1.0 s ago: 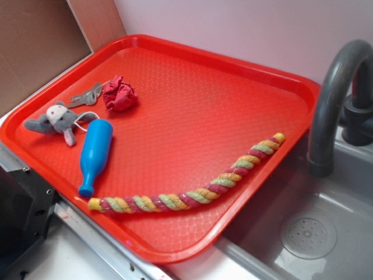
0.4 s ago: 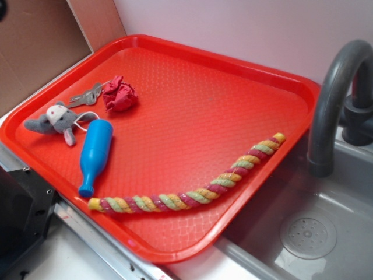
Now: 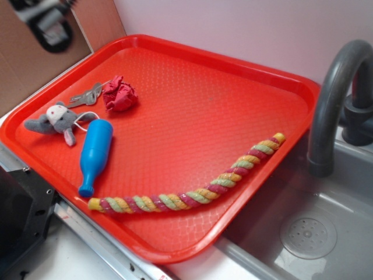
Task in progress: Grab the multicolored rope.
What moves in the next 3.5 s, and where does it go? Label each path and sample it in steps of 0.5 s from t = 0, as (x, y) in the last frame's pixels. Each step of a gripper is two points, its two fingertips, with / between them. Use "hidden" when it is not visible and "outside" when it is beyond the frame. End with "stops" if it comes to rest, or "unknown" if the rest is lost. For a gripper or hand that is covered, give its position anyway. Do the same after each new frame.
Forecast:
multicolored twisted rope: (197, 195) (197, 195) (197, 195) (197, 195) (197, 195) (197, 194) (196, 189) (153, 105)
robot's right gripper: (47, 24)/(65, 46) (133, 81)/(142, 119) (157, 134)/(162, 179) (167, 170)/(171, 216) (167, 195)/(170, 242) (166, 202)/(169, 239) (163, 198)/(166, 218) (122, 104)/(132, 116)

